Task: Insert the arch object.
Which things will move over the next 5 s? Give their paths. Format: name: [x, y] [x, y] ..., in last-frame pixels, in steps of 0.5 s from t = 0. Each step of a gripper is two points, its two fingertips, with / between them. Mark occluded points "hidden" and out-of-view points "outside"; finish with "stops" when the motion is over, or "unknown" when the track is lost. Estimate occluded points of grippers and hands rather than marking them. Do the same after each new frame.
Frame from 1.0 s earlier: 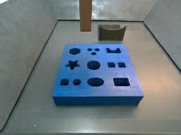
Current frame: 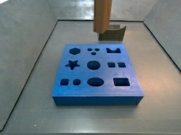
brown arch peg: [102, 8] [109, 10] [113, 12] [115, 16] [115, 22] [115, 26] [117, 28] [119, 29] [119, 29] [116, 32] [113, 35]
robot gripper: outside outside outside outside outside [110, 18]/[109, 13] [112, 20]/[111, 15] [114, 22]/[113, 16] [114, 22]/[113, 17] [111, 26]/[110, 20] [109, 30]/[108, 24]

